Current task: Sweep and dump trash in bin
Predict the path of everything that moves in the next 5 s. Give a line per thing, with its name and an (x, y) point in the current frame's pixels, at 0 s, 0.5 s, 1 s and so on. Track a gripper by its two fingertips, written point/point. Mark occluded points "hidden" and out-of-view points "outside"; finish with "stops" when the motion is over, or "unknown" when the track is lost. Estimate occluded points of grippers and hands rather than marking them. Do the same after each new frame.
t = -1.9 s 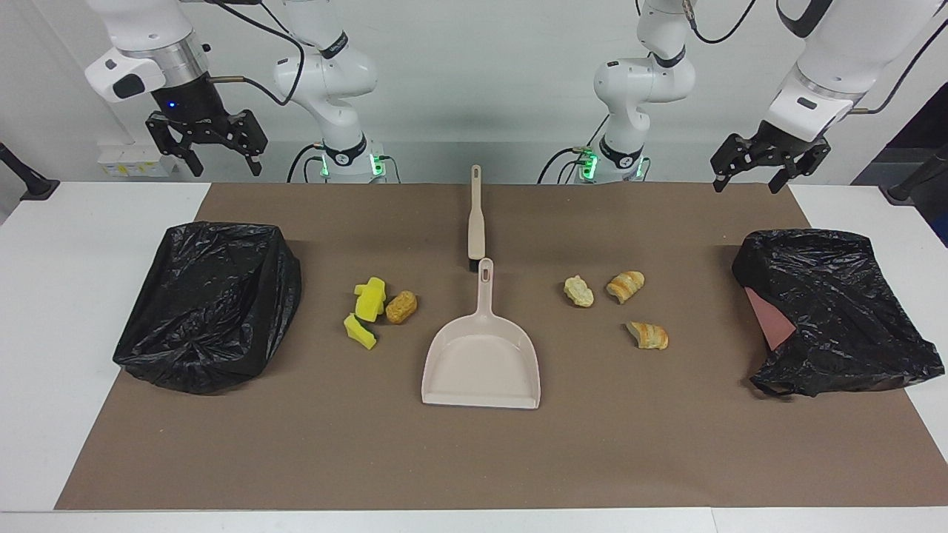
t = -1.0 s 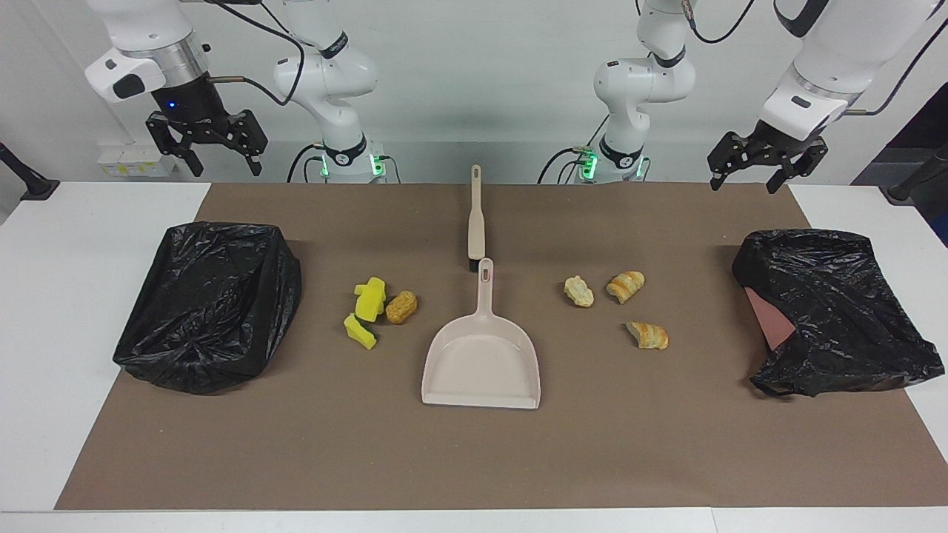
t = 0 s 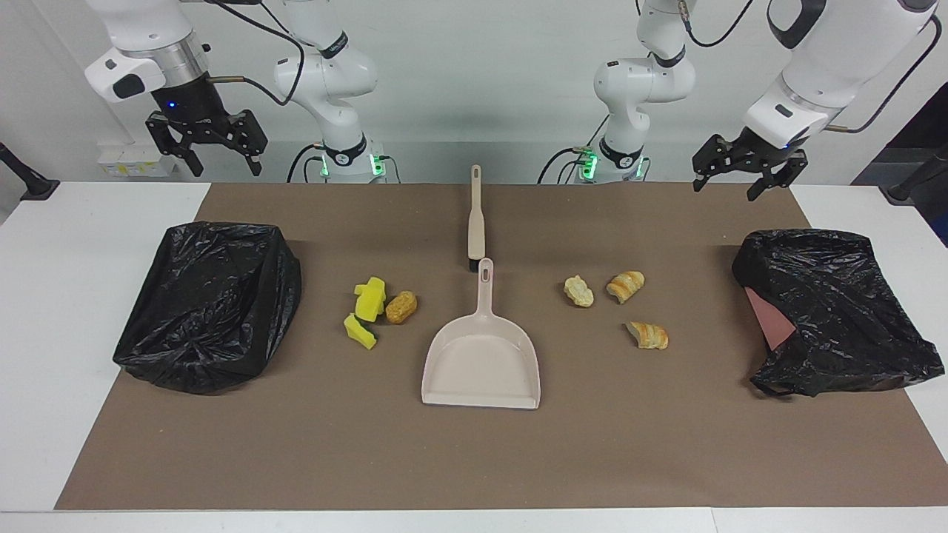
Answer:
beige hand brush: (476, 219) (476, 219) (476, 219) (476, 219) (476, 219) (476, 219) (479, 221) (513, 232) (577, 266) (637, 297) (683, 303)
robot's left gripper: (698, 189)/(749, 197) (628, 211)/(673, 225) (570, 216)/(610, 230) (497, 214)/(533, 222) (459, 200)/(492, 206) (465, 204)/(490, 208) (477, 201)/(486, 203) (504, 206)/(514, 206) (558, 238)/(568, 235) (615, 266)/(625, 264) (667, 275)/(678, 275)
robot's right gripper: (200, 173)/(255, 173) (197, 172)/(251, 173) (206, 171)/(260, 171) (211, 170)/(264, 170) (212, 172)/(266, 169) (213, 172)/(265, 168) (212, 171)/(264, 167) (223, 172)/(276, 167) (308, 190)/(360, 189) (412, 248)/(457, 249) (456, 277)/(496, 276)

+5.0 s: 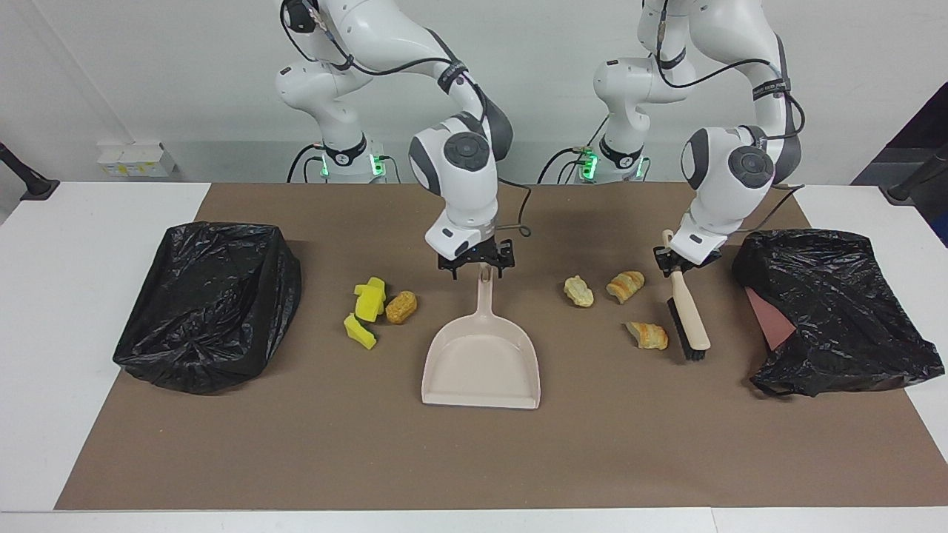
beige hand brush: (684, 303) (662, 303) (645, 299) (648, 298) (659, 292) (667, 281) (640, 273) (587, 264) (538, 256) (543, 259) (587, 269)
beige dustpan: (481, 348) (481, 348) (483, 346) (490, 344) (493, 322) (487, 288) (484, 277) (490, 276) (495, 275) (493, 275) (464, 276)
pale bread piece: (579, 290) (579, 290) (579, 290) (577, 289) (576, 289) (576, 289) (559, 283) (522, 271) (487, 261) (484, 260) (450, 254)
striped croissant piece: (625, 284) (625, 284) (625, 284) (625, 284) (625, 284) (625, 284) (604, 281) (558, 272) (515, 265) (506, 262) (476, 259)
striped croissant piece: (647, 336) (627, 329) (604, 311) (602, 308) (601, 306) (601, 306) (581, 303) (537, 296) (496, 290) (494, 290) (456, 290)
robot's left gripper: (667, 275)/(678, 275) (658, 275)/(669, 278) (659, 275)/(669, 281) (660, 272)/(669, 279) (665, 264)/(676, 269) (668, 247)/(678, 250) (646, 249)/(656, 250) (597, 247)/(607, 248) (533, 226)/(543, 228) (537, 230)/(547, 232) (577, 243)/(587, 243)
robot's right gripper: (456, 277)/(497, 276) (460, 286)/(499, 284) (471, 290)/(489, 289) (471, 291)/(484, 290) (444, 266)/(456, 259) (418, 258)/(423, 247) (432, 264)/(434, 254) (440, 265)/(442, 255) (440, 265)/(442, 255) (438, 265)/(441, 254) (403, 254)/(408, 243)

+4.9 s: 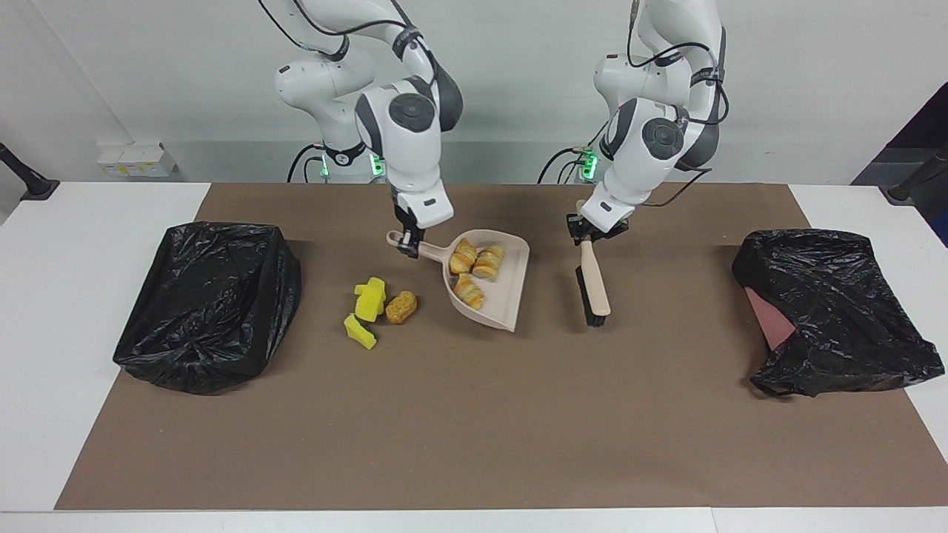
beige hand brush: (591, 271) (557, 255) (523, 237) stops
beige dustpan: (476, 277) (381, 267) (235, 254) (169, 261) (149, 259) (128, 251) (149, 232) (240, 239) (348, 278) (436, 311) (508, 334)
pale bread piece: (462, 256) (364, 241) (222, 230) (162, 235) (188, 243) (204, 250) (203, 253) hidden (200, 256) stops
striped croissant piece: (487, 261) (395, 251) (256, 239) (194, 250) (220, 249) (235, 250) (233, 252) hidden (233, 252) stops
striped croissant piece: (470, 292) (361, 279) (210, 267) (148, 274) (181, 278) (201, 280) (197, 281) stops
robot's left gripper: (577, 244)/(587, 244) (545, 229)/(555, 229) (510, 215)/(519, 215) (520, 228)/(553, 225) (565, 261)/(602, 256) (642, 264)/(682, 263) (699, 258)/(744, 261) (727, 222)/(778, 222) (730, 209)/(782, 210) stops
robot's right gripper: (411, 256)/(415, 245) (307, 233)/(316, 222) (156, 217)/(169, 206) (79, 225)/(90, 214) (53, 240)/(57, 227) (43, 243)/(43, 228) (27, 181)/(33, 168) (157, 182)/(171, 173) (307, 212)/(322, 208) (411, 249)/(426, 247) (492, 273)/(505, 272)

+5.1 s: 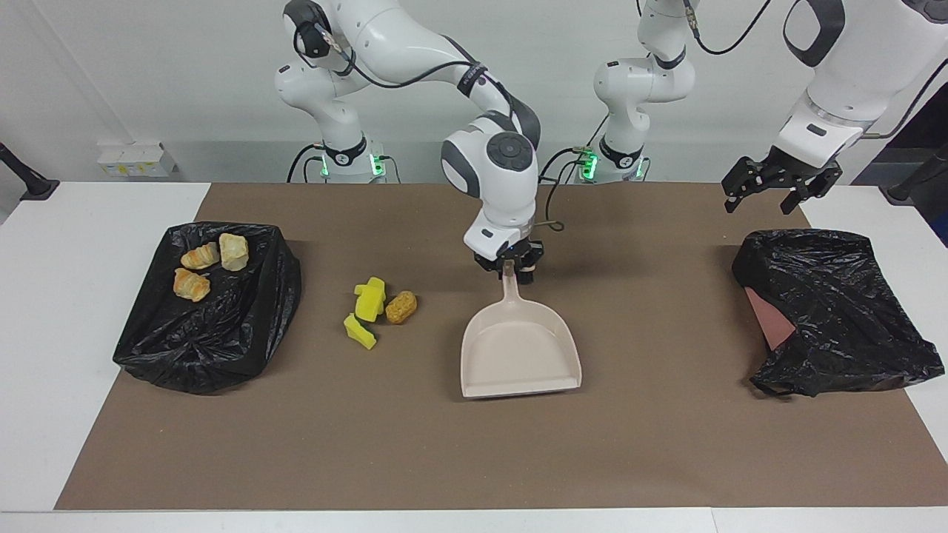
beige hand brush: (521, 231) hidden (521, 231) (521, 231) (521, 231) (521, 231) (514, 229) (473, 227) (405, 247) (344, 267) (336, 279)
beige dustpan: (520, 338) (542, 354) stops
robot's left gripper: (732, 209)/(784, 209) (732, 209)/(784, 209) (732, 209)/(784, 209) (732, 209)/(784, 209) (732, 209)/(784, 209) (732, 209)/(784, 209) (732, 209)/(784, 209) (730, 208)/(782, 209) (655, 219)/(707, 221) (578, 259)/(625, 258) (522, 295)/(564, 292)
robot's right gripper: (500, 277)/(514, 276) (520, 295)/(534, 294) (505, 281)/(547, 276) (505, 217)/(543, 211) (495, 203)/(529, 197) (497, 203)/(524, 198) (504, 205)/(513, 203) (463, 190)/(473, 189) (417, 199)/(427, 199) (332, 227)/(344, 228) (327, 240)/(338, 240)

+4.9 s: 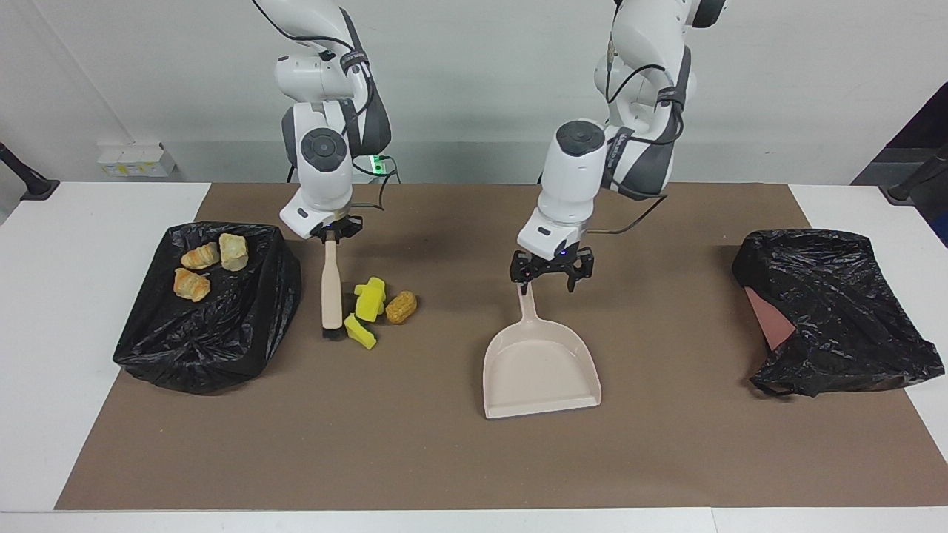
beige hand brush: (330, 280) (367, 270) (337, 251) (330, 247) (345, 247) (355, 248) (370, 254) (399, 262) (451, 248) (424, 251) (411, 275)
beige dustpan: (541, 355) (541, 355) (541, 355) (540, 353) (541, 348) (558, 320) (540, 297) (503, 289) stops
yellow sponge piece: (375, 290) (398, 281) (398, 281) (398, 281) (398, 281) (398, 281) (401, 281) (422, 280) (480, 268) stops
yellow sponge piece: (367, 302) (389, 298) (388, 299) (388, 299) (388, 299) (388, 299) (391, 299) (416, 299) (470, 295) (480, 300) (486, 305)
yellow sponge piece: (358, 332) (391, 326) (390, 326) (390, 326) (390, 326) (390, 326) (391, 326) (406, 325) (443, 310) (448, 300) (450, 299)
brown bread nugget: (401, 306) (415, 303) (415, 303) (415, 303) (415, 303) (415, 303) (417, 303) (437, 304) (483, 311) (488, 314) (493, 318)
robot's left gripper: (526, 293)/(568, 290) (515, 299)/(555, 295) (514, 298)/(541, 296) (523, 298)/(536, 298) (558, 285)/(571, 289) (612, 270)/(622, 280) (591, 265)/(596, 277) (553, 262)/(557, 273) (549, 266)/(552, 277) stops
robot's right gripper: (324, 240)/(335, 240) (360, 232)/(371, 232) (333, 209)/(345, 210) (328, 206)/(339, 207) (343, 207)/(354, 208) (354, 208)/(365, 209) (364, 221)/(375, 221) (395, 228)/(405, 227) (449, 213)/(459, 211) (415, 209)/(426, 207) (390, 237)/(401, 235)

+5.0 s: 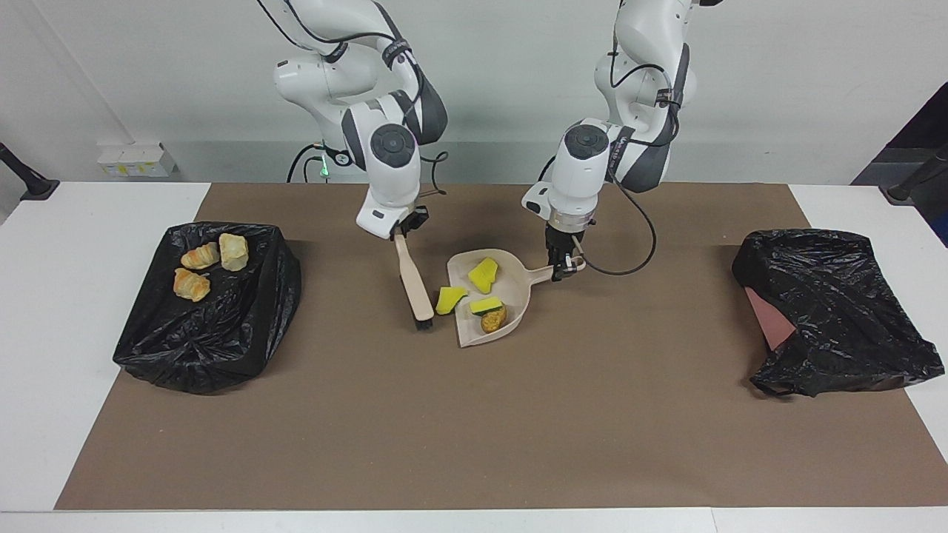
beige hand brush: (410, 275) (461, 257) (437, 228) (434, 202) (457, 202) (472, 210) stops
beige dustpan: (501, 295) (501, 295) (512, 303) (530, 309) (571, 304) (631, 293) (706, 278) (780, 268) (838, 269) (879, 274) (896, 270)
yellow sponge piece: (483, 274) (501, 277) (511, 285) (527, 290) (565, 284) (623, 272) (694, 257) (765, 246) (822, 247) (858, 255) (835, 266)
yellow sponge piece: (486, 305) (504, 297) (518, 305) (538, 310) (579, 306) (641, 295) (717, 281) (790, 267) (853, 266) (890, 274) (866, 293)
yellow sponge piece: (450, 299) (484, 279) (488, 287) (500, 291) (537, 283) (595, 270) (667, 257) (738, 247) (793, 251) (826, 259) (796, 266)
brown bread nugget: (493, 318) (499, 314) (516, 323) (539, 330) (582, 328) (643, 318) (720, 305) (797, 291) (862, 289) (895, 297) (837, 318)
robot's left gripper: (552, 270)/(556, 281) (552, 270)/(556, 281) (556, 276)/(560, 287) (590, 288)/(595, 300) (635, 277)/(641, 289) (696, 267)/(704, 280) (770, 252)/(779, 265) (842, 235)/(853, 247) (908, 223)/(921, 235) outside outside
robot's right gripper: (391, 237)/(401, 235) (443, 223)/(453, 220) (421, 199)/(432, 198) (423, 157)/(434, 157) (449, 168)/(459, 168) (466, 180)/(476, 180) (468, 186)/(478, 186) (458, 188)/(486, 187) (429, 213)/(466, 216) (368, 242)/(410, 245) (282, 233)/(331, 238)

